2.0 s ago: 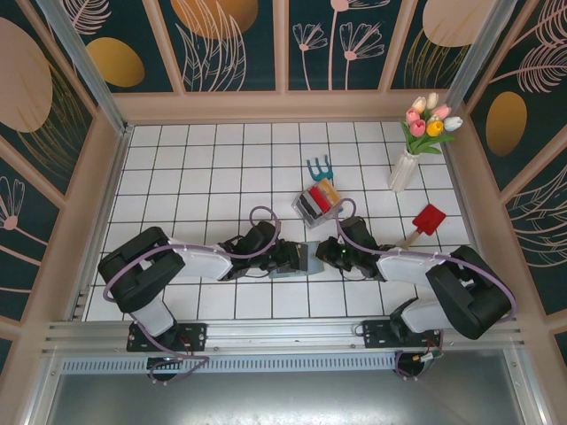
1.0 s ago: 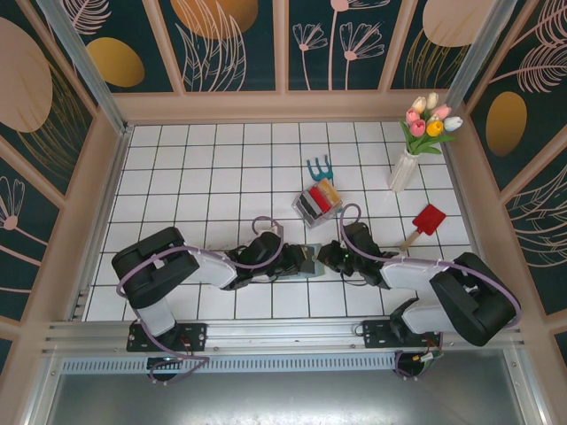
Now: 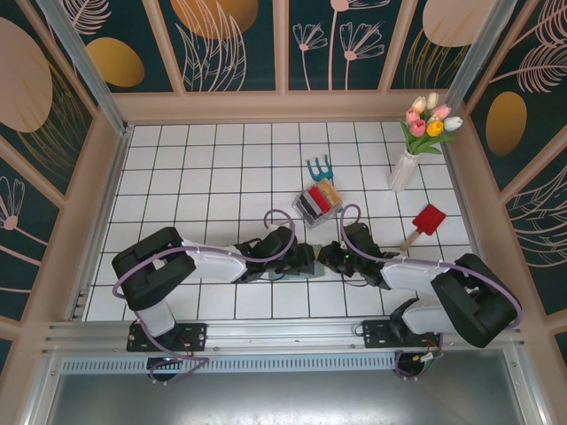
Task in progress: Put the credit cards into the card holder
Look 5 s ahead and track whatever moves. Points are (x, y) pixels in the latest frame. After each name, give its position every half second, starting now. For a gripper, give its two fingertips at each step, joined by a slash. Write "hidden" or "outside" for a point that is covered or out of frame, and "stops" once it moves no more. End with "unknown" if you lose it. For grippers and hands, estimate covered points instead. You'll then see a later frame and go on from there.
robot's left gripper: (304, 258)/(315, 254) (301, 259)/(314, 256) (300, 259)/(313, 257) (301, 259)/(315, 258) (285, 250)/(299, 249) (269, 252)/(278, 249) (274, 252)/(284, 250) (276, 253)/(287, 250) (279, 254)/(290, 250) (293, 258)/(302, 255) (300, 252)/(307, 249)
robot's right gripper: (332, 251)/(334, 252) (332, 251)/(334, 252) (332, 251)/(334, 252) (332, 251)/(335, 253) (340, 243)/(347, 245) (308, 246)/(308, 246) (317, 250)/(318, 250) (319, 249)/(321, 249) (321, 250)/(321, 250) (320, 250)/(321, 250) (343, 230)/(350, 233)

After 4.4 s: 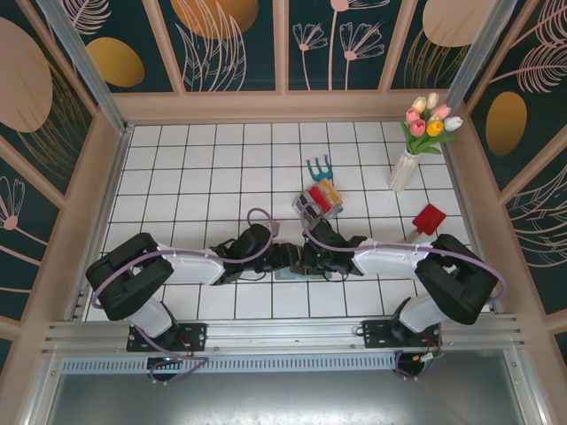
robot's left gripper: (291, 257)/(300, 253) (299, 253)/(304, 251) (325, 259)/(334, 257) (306, 246)/(316, 243) (318, 252)/(327, 250) (311, 254)/(320, 252) (311, 254)/(320, 252) (311, 255)/(319, 253) (310, 238)/(321, 235) (272, 211)/(294, 203) (266, 209)/(291, 200)
robot's right gripper: (321, 250)/(321, 250) (333, 231)/(340, 234) (354, 252)/(366, 258) (342, 251)/(357, 255) (349, 253)/(360, 255) (354, 251)/(363, 254) (345, 253)/(354, 255) (359, 249)/(369, 253) (359, 217)/(375, 221) (348, 187)/(365, 185) (345, 188)/(361, 183)

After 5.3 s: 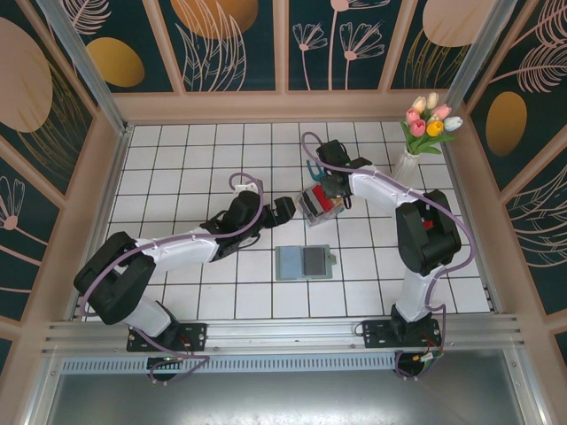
gold credit card: (331, 192) (333, 192) (334, 192) (334, 191) (334, 186) (322, 180) (308, 178) (307, 181) (308, 208) (309, 240) (307, 256)
robot's left gripper: (267, 209)/(291, 201) (269, 212)/(293, 204) (272, 212)/(295, 204) (272, 212)/(296, 204) (274, 210)/(297, 202) (279, 202)/(294, 192) (298, 187)/(301, 180) (302, 183)/(302, 183) (306, 188)/(306, 187) (277, 217)/(287, 211) (275, 247)/(290, 242)
robot's right gripper: (349, 186)/(363, 182) (351, 185)/(363, 181) (354, 184)/(362, 181) (357, 182)/(358, 181) (355, 178)/(355, 178) (350, 169)/(350, 169) (328, 172)/(328, 172) (327, 175)/(329, 176) (325, 179)/(326, 179) (331, 225)/(331, 225) (327, 244)/(328, 244)

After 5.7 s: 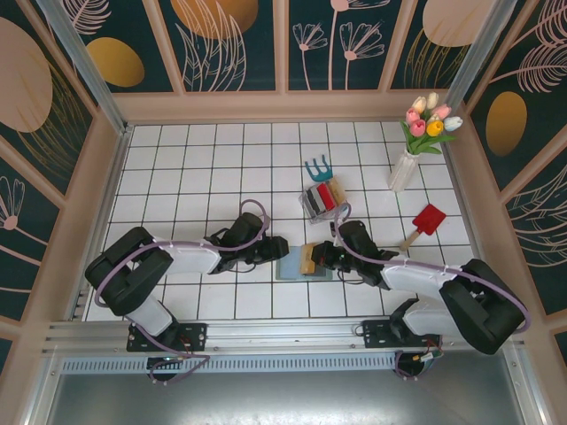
robot's left gripper: (278, 252)/(290, 248) (280, 251)/(288, 248) (282, 254)/(283, 253) stops

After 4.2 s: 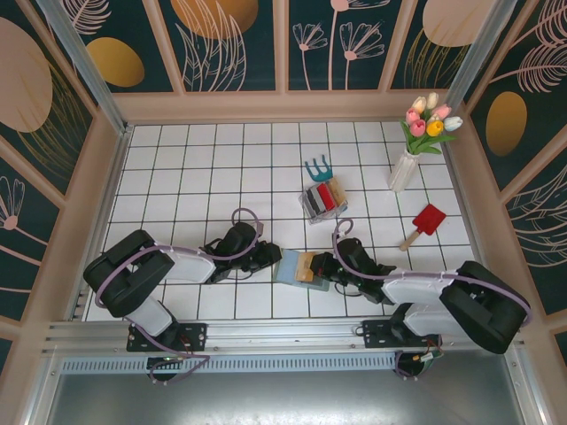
gold credit card: (306, 267) (302, 266) (298, 264) (297, 261) (314, 250) (329, 242) (336, 241) stops
robot's right gripper: (324, 254)/(324, 254) (317, 251)/(317, 251) (313, 251)/(314, 251) (311, 248)/(311, 248) (337, 239)/(337, 240) (351, 231)/(352, 231) (356, 231)/(356, 232) (355, 234)/(355, 234) stops

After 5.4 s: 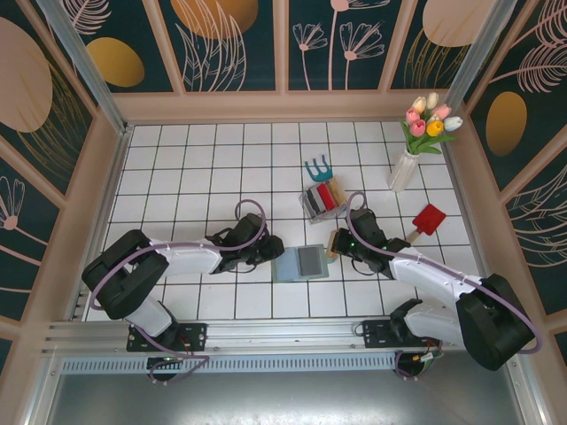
gold credit card: (333, 244) (333, 244) (333, 244) (333, 244) (333, 244) (333, 244) (333, 240) (324, 244) (320, 250) (322, 251) (313, 252)
robot's left gripper: (275, 250)/(283, 246) (274, 250)/(281, 247) (278, 248)/(281, 248) (293, 242)/(300, 239) (290, 245)/(299, 241) (298, 245)/(308, 240) (295, 247)/(305, 242) (278, 238)/(289, 234) (288, 246)/(297, 242) (280, 251)/(290, 248) (279, 254)/(288, 250)
robot's right gripper: (353, 235)/(354, 235) (353, 235)/(353, 236) (353, 235)/(353, 235) (353, 235)/(353, 236) (353, 235)/(353, 236) (353, 235)/(353, 236) (354, 231)/(354, 231) (337, 232)/(337, 232) (342, 239)/(342, 240) (342, 240)/(343, 240) (325, 239)/(326, 239)

